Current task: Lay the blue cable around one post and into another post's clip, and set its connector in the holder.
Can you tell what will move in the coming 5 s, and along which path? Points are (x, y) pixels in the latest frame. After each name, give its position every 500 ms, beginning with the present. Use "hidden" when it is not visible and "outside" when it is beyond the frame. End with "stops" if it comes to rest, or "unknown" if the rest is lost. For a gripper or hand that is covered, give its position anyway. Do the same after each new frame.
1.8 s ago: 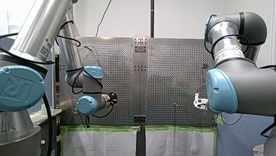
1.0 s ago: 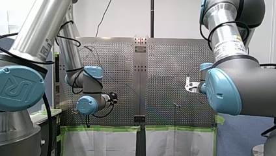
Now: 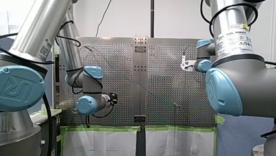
robot's right gripper: (192, 66) (194, 61) (200, 62) (206, 64) (209, 66) (209, 64) (208, 66) (207, 66) (205, 68) (205, 68) (206, 64)

